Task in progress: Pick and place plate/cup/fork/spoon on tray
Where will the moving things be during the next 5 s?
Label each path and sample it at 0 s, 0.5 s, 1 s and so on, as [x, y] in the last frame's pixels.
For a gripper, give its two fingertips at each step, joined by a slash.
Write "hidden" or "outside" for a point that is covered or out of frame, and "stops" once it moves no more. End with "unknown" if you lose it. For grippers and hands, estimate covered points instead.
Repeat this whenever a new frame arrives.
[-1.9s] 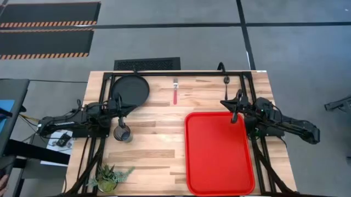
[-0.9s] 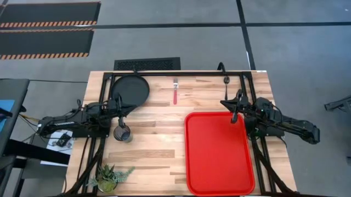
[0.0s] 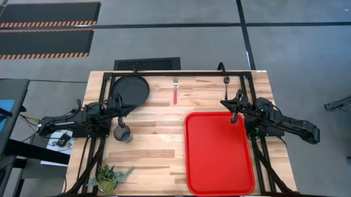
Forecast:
red plastic tray: [219, 153] [219, 153] [219, 153] [219, 153] [219, 153] [219, 153] [218, 152] [216, 151] [212, 152] [207, 153] [205, 150]
robot's left gripper: [137, 107]/[137, 107] [140, 119]/[140, 119] [152, 115]/[152, 115] [170, 117]/[170, 117] [189, 119]/[189, 120] [198, 110]/[198, 115] [193, 110]/[193, 114] [190, 112]/[190, 115] [190, 113]/[190, 115] [190, 113]/[190, 114] [190, 110]/[190, 112]

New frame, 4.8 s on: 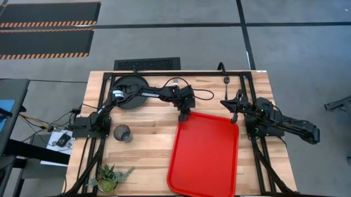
red plastic tray: [204, 154] [207, 144] [208, 136] [204, 133] [201, 130] [199, 130] [200, 130] [198, 135] [196, 139] [194, 142] [194, 143]
robot's left gripper: [190, 113]/[190, 114] [188, 101]/[188, 102] [184, 98]/[184, 99] [174, 97]/[174, 98] [165, 99]/[166, 99] [166, 100]/[167, 100] [166, 102]/[166, 102] [164, 108]/[164, 109] [158, 114]/[159, 115] [157, 114]/[159, 116] [167, 106]/[169, 112]

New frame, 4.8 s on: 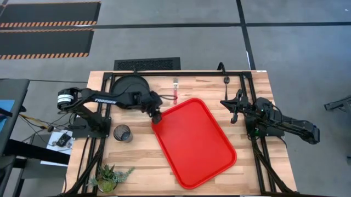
red plastic tray: [194, 143] [194, 143] [194, 142] [196, 135] [196, 130] [193, 134] [190, 134] [188, 136] [186, 139] stops
gray translucent cup: [123, 134] [123, 134] [123, 134] [123, 134] [123, 134] [123, 134] [121, 136] [119, 137] [116, 138] stops
robot's left gripper: [161, 108]/[163, 113] [170, 105]/[171, 110] [170, 111]/[170, 114] [170, 108]/[170, 108] [165, 108]/[166, 108] [158, 118]/[159, 118] [153, 126]/[153, 126] [151, 130]/[152, 130] [147, 133]/[149, 134] [151, 126]/[153, 128] [164, 121]/[164, 121]

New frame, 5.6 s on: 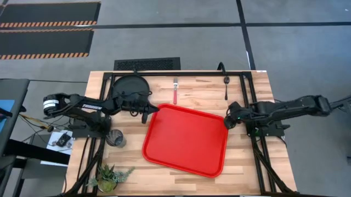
robot's left gripper: [160, 110]/[160, 110] [158, 106]/[158, 106] [158, 105]/[158, 105] [158, 105]/[158, 105] [157, 105]/[157, 105] [157, 106]/[157, 106] [157, 106]/[157, 106] [157, 106]/[157, 106] [157, 106]/[157, 106] [157, 106]/[157, 106] [153, 115]/[153, 115]
robot's right gripper: [224, 122]/[229, 119] [224, 125]/[227, 123] [221, 119]/[223, 118] [219, 112]/[221, 111] [215, 112]/[216, 111] [217, 110]/[218, 110] [218, 111]/[220, 111] [218, 111]/[220, 110] [216, 111]/[221, 109] [205, 102]/[205, 101] [187, 103]/[187, 103]

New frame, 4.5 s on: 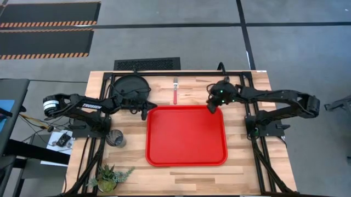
gray translucent cup: [116, 138] [116, 138] [116, 138] [116, 138] [119, 138] [134, 125] [153, 115] [162, 115] stops
robot's left gripper: [157, 106]/[157, 106] [153, 115]/[153, 115] [131, 129]/[131, 130] [118, 139]/[120, 145] [121, 142]/[122, 146] [133, 130]/[133, 130] [161, 120]/[161, 120] [163, 121]/[163, 121] [165, 122]/[165, 123] [162, 118]/[162, 119] [153, 115]/[153, 115]
robot's right gripper: [205, 102]/[205, 101] [187, 103]/[187, 103] [184, 108]/[184, 107] [183, 106]/[183, 105] [183, 106]/[183, 105] [183, 106]/[183, 105] [192, 108]/[192, 108] [193, 110]/[193, 109] [193, 110]/[193, 109] [192, 109]/[192, 108] [179, 110]/[179, 109]

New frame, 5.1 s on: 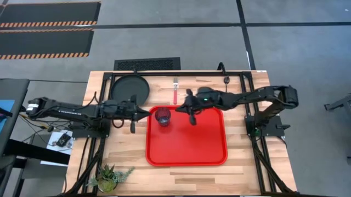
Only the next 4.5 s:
gray translucent cup: [163, 117] [164, 117] [168, 117] [176, 115] [189, 113] [205, 113] [213, 112] stops
robot's right gripper: [174, 112]/[174, 111] [168, 124]/[167, 117] [169, 127]/[167, 121] [173, 126]/[173, 125] [187, 123]/[187, 122] [203, 121]/[203, 120] [211, 117]/[212, 116] [210, 113]/[211, 113] stops

